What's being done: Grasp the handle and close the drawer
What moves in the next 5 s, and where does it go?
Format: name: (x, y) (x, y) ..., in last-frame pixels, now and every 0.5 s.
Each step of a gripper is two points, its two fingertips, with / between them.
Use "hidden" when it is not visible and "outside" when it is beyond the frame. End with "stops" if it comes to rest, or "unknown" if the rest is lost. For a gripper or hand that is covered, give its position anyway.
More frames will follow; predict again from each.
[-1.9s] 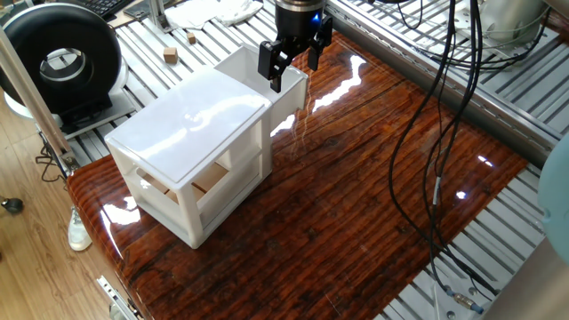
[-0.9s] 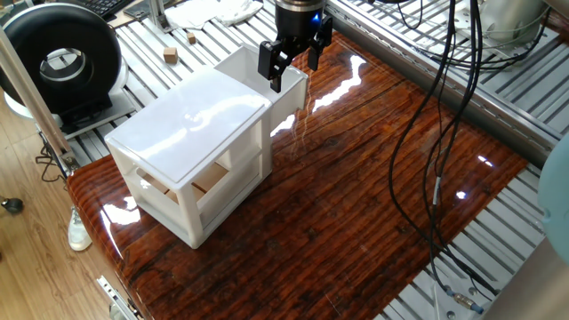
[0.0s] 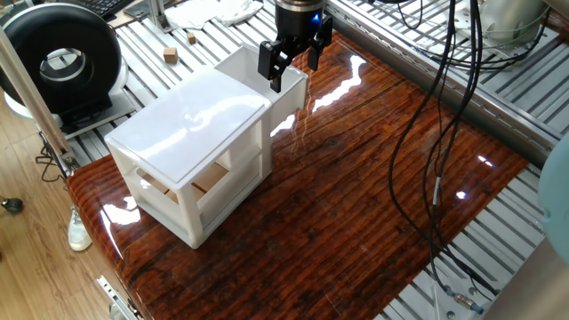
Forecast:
gripper: (277, 87)/(311, 68) (293, 81)/(293, 80) (290, 64)/(290, 64) (295, 52)/(295, 52) (297, 37)/(297, 36) (291, 27)/(291, 21) (297, 33)/(286, 19) (309, 46)/(286, 30) (311, 52)/(279, 30) (315, 55)/(284, 31) (312, 57)/(282, 33)

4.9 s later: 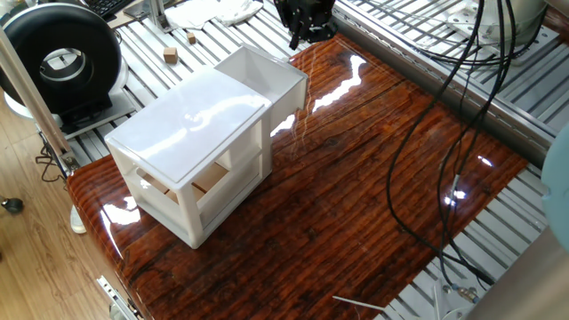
gripper: (312, 53)/(279, 30) (315, 56)/(285, 31) (311, 58)/(281, 34) (304, 65)/(277, 41) (299, 71)/(274, 47) (295, 74)/(270, 51) (292, 77)/(269, 54) (290, 77)/(269, 57) (287, 76)/(270, 60) stops

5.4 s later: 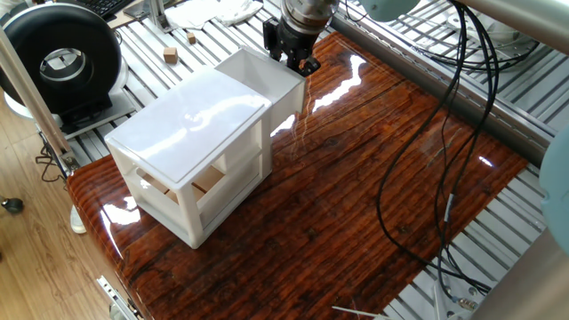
white plastic drawer: (231, 114) (228, 116) (225, 118) (220, 122) (215, 127) (208, 132) (204, 135) (199, 139) (193, 143) stops
gripper: (285, 79)/(273, 67) (282, 83)/(271, 70) (280, 86)/(269, 72) (277, 88)/(266, 74) (273, 90)/(261, 76) (267, 93)/(256, 79) (263, 97)/(252, 83) (260, 100)/(250, 85) (255, 102)/(245, 88) (257, 103)/(244, 82) (260, 78)/(249, 61)

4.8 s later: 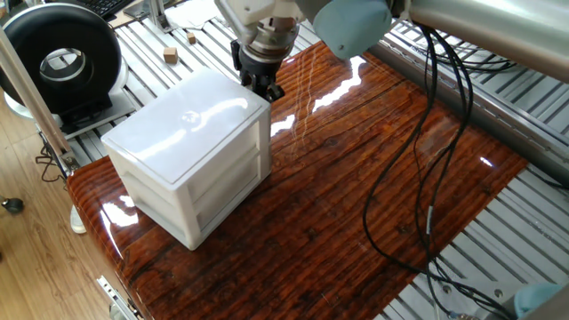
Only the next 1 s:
gripper: (254, 102)/(245, 88) (259, 101)/(244, 79) (260, 68)/(252, 55)

